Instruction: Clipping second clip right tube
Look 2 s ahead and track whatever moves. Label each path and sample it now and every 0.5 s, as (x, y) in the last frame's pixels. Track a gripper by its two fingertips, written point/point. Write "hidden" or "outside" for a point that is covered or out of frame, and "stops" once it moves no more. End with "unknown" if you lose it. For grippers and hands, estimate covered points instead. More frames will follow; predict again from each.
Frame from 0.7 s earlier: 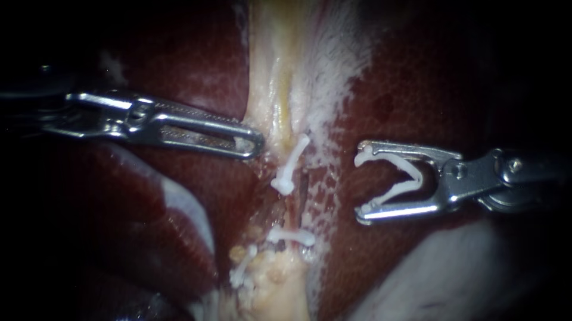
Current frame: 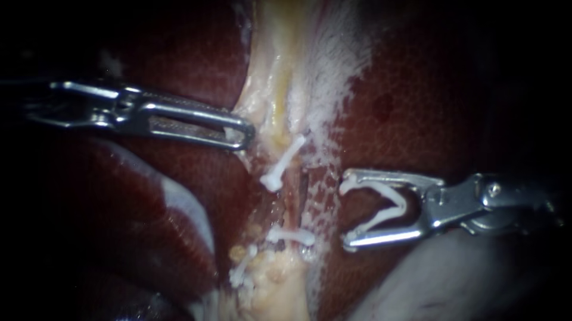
open white surgical clip: (376, 208) (349, 214) (323, 223) (300, 234) (295, 244)
pale gallbladder tissue: (274, 77) (265, 80) (259, 82) stops
closed white surgical clip: (282, 165) (267, 167) (258, 168) stops
left gripper: (251, 138)/(251, 132) (234, 133)/(236, 126) (224, 131)/(227, 124) stops
right gripper: (344, 175)/(345, 245) (320, 184)/(318, 246) (297, 195)/(292, 251) (275, 207)/(266, 262) (271, 221)/(264, 270)

